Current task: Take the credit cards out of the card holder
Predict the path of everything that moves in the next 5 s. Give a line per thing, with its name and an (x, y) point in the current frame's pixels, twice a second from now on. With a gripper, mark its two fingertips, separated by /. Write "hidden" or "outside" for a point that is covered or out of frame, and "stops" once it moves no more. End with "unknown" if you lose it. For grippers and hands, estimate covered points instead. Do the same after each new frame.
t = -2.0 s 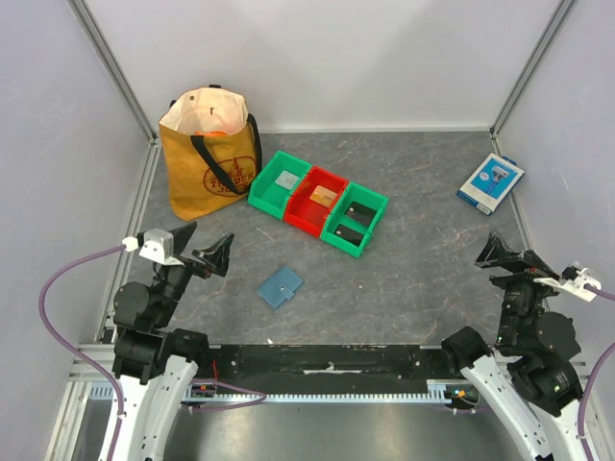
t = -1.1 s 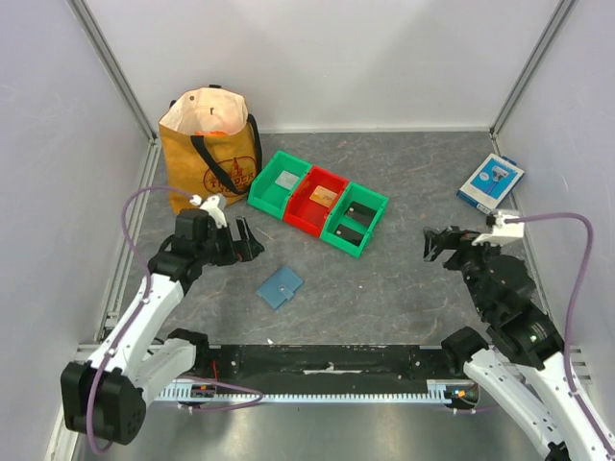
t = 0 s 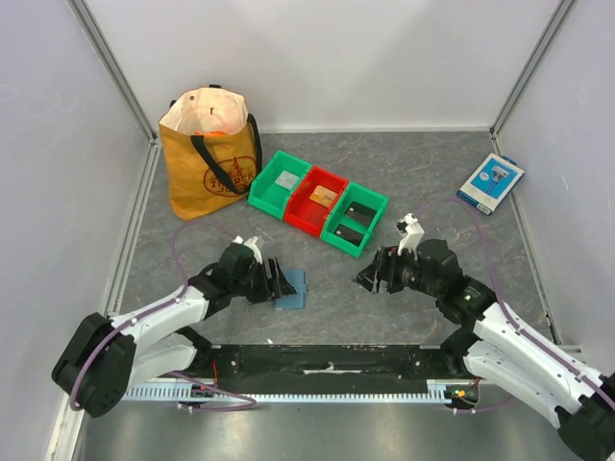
blue card holder: (290, 289) (293, 291) (295, 290) (297, 291) (299, 292) (302, 292) (305, 293) (310, 291) (312, 291) stops
robot's left gripper: (276, 296)/(294, 291) (274, 296)/(289, 290) (282, 294)/(287, 292) (288, 294)/(288, 294) (289, 295)/(289, 295) (289, 296)/(289, 296) (294, 295)/(294, 295) (300, 293)/(300, 293) stops
robot's right gripper: (352, 278)/(371, 273) (320, 300)/(340, 292) (301, 291)/(319, 284) (296, 289)/(306, 285) (298, 291)/(307, 287) (313, 285)/(313, 285) (340, 286)/(340, 286) (339, 285)/(346, 285) (337, 274)/(345, 274) (329, 279)/(331, 278) (342, 287)/(342, 287)

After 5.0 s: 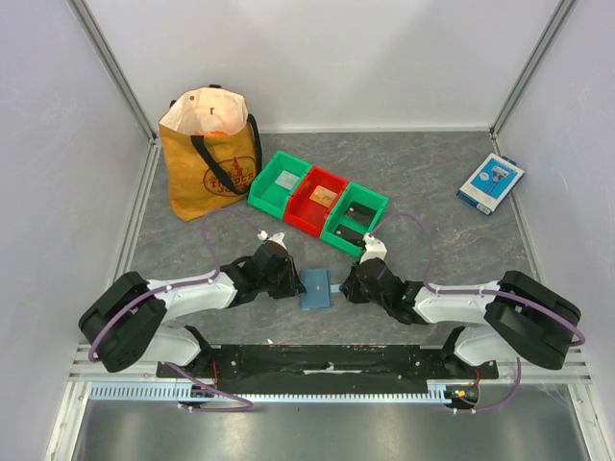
robot's left gripper: (300, 290)/(304, 290) (297, 288)/(327, 294) (305, 287)/(334, 296) (297, 285)/(322, 292) (281, 276)/(298, 278) (277, 286)/(277, 286) (283, 288)/(283, 288) (288, 290)/(288, 290) stops
robot's right gripper: (342, 286)/(342, 286) (342, 285)/(342, 285) (341, 285)/(341, 285) (340, 284)/(340, 284) (340, 284)/(340, 284) (339, 288)/(339, 288) (324, 268)/(325, 267) (322, 284)/(323, 284) (321, 284)/(323, 283) (330, 277)/(333, 277) (330, 284)/(333, 284)

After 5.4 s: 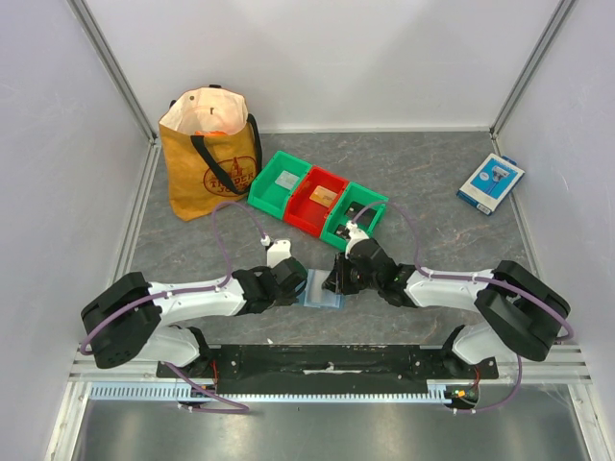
robot's left gripper: (292, 293)/(292, 293) (290, 298)/(295, 298) (284, 293)/(292, 292) (301, 298)/(304, 298) (301, 300)/(303, 300) (301, 301)/(302, 301) (301, 301)/(302, 301) (304, 301)/(305, 301) (299, 301)/(306, 301) (291, 300)/(309, 298) (278, 307)/(294, 303)
robot's right gripper: (324, 285)/(327, 285) (307, 279)/(311, 279) (297, 282)/(306, 280) (296, 278)/(308, 275) (312, 264)/(324, 262) (333, 281)/(339, 280) (333, 284)/(337, 284) (327, 286)/(330, 285) (318, 283)/(322, 283) (314, 284)/(317, 284) (289, 289)/(294, 288)

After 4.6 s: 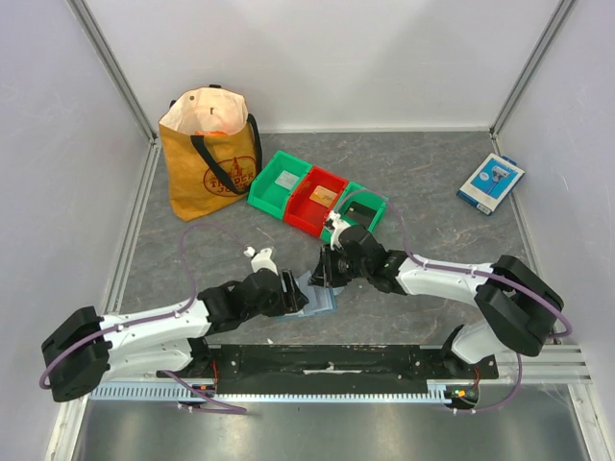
silver credit card: hidden (297, 298) (295, 299) (295, 299) (297, 298) (299, 298) (304, 296) (305, 296) (314, 289) (321, 271) (314, 271)
robot's left gripper: (288, 302)/(307, 299) (277, 306)/(290, 301) (277, 297)/(284, 295) (286, 299)/(286, 299) (285, 304)/(285, 304) (286, 304)/(286, 304) (286, 304)/(286, 304) (286, 304)/(286, 304) (286, 304)/(286, 304) (283, 291)/(300, 287) (297, 271)/(306, 273)
robot's right gripper: (309, 282)/(312, 282) (289, 292)/(295, 290) (290, 287)/(298, 284) (303, 289)/(310, 288) (302, 296)/(307, 295) (307, 296)/(307, 296) (313, 293)/(313, 293) (309, 293)/(309, 293) (320, 285)/(320, 285) (327, 270)/(327, 270) (321, 268)/(321, 268)

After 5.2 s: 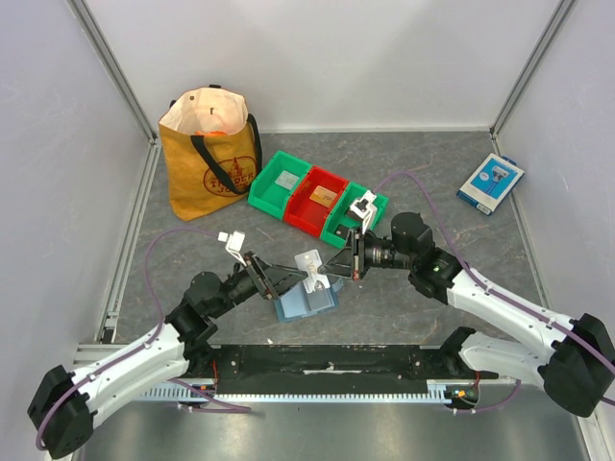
silver credit card: (312, 271) (310, 268) (291, 240) (279, 205) (283, 176) (284, 169) (284, 171) (283, 182) (281, 185) stops
robot's left gripper: (298, 269)/(306, 272) (307, 271)/(307, 271) (290, 245)/(290, 245) (273, 192)/(273, 192) (283, 169)/(283, 169) (282, 169)/(282, 169) (286, 175)/(286, 175) (281, 192)/(286, 176) (268, 200)/(279, 181) (295, 254)/(308, 249) (293, 289)/(297, 288)
robot's right gripper: (320, 269)/(320, 269) (318, 265)/(318, 265) (327, 252)/(337, 249) (342, 250)/(363, 245) (351, 254)/(374, 247) (352, 254)/(376, 246) (353, 254)/(377, 245) (353, 255)/(377, 247) (354, 258)/(377, 251) (330, 275)/(350, 268) (319, 286)/(329, 283)

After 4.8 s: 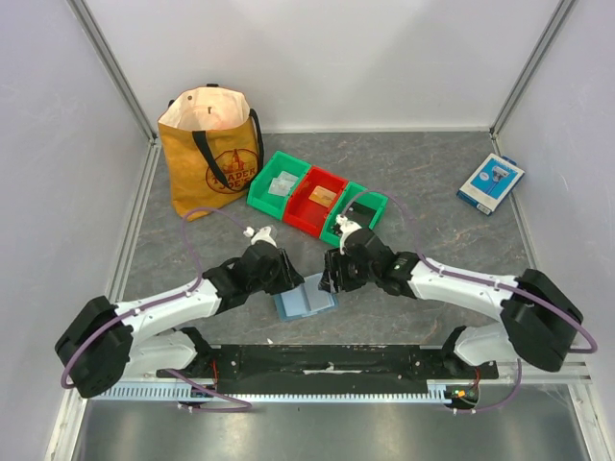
robot's left gripper: (296, 281)/(302, 279) (291, 297)/(291, 297) stops
robot's right gripper: (320, 286)/(335, 282) (319, 287)/(327, 285) (318, 286)/(321, 285) (306, 285)/(313, 282) (311, 287)/(324, 282) (309, 287)/(322, 282) (308, 287)/(322, 281) (308, 285)/(321, 280) (309, 287)/(322, 282) (310, 288)/(322, 283) (308, 290)/(315, 287)

